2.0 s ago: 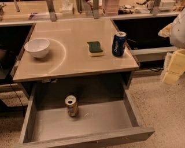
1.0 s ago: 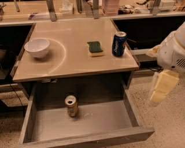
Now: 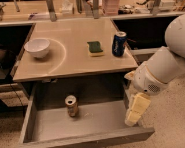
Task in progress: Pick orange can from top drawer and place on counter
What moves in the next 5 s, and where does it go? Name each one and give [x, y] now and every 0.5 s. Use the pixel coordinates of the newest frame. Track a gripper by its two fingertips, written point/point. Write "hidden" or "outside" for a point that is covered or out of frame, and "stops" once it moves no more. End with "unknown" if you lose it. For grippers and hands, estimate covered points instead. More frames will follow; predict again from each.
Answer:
robot gripper: [129, 124]/[125, 77] [118, 123]/[118, 77] [99, 119]/[104, 78] [94, 119]/[101, 78] [89, 119]/[98, 79] [83, 120]/[93, 81] [74, 123]/[86, 85] [73, 125]/[84, 87] [69, 128]/[80, 91] [67, 128]/[78, 92] [67, 124]/[79, 90]

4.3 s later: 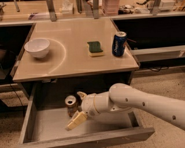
orange can: [72, 106] [72, 106] [72, 106] [72, 106] [72, 106] [72, 106] [72, 104] [73, 102] [71, 96] [68, 87] [66, 81]
robot gripper: [67, 129]/[77, 93] [67, 125]/[78, 91] [67, 122]/[79, 89] [66, 120]/[79, 88] [64, 116]/[76, 91] [65, 111]/[71, 95] [65, 107]/[70, 95] [64, 104]/[70, 92] [61, 98]/[69, 85] [57, 89]/[65, 75] [55, 83]/[64, 69]

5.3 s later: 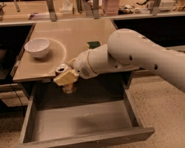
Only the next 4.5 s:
orange can: [66, 78] [68, 61] [69, 51] [69, 45] [70, 39] [69, 43] [69, 45] [68, 45] [69, 45] [69, 44]
robot gripper: [54, 80]/[63, 66] [58, 62]/[66, 49] [60, 52]/[68, 39] [61, 45]/[69, 34] [63, 38]/[70, 29] [62, 42]/[69, 33] [61, 44]/[69, 36] stops

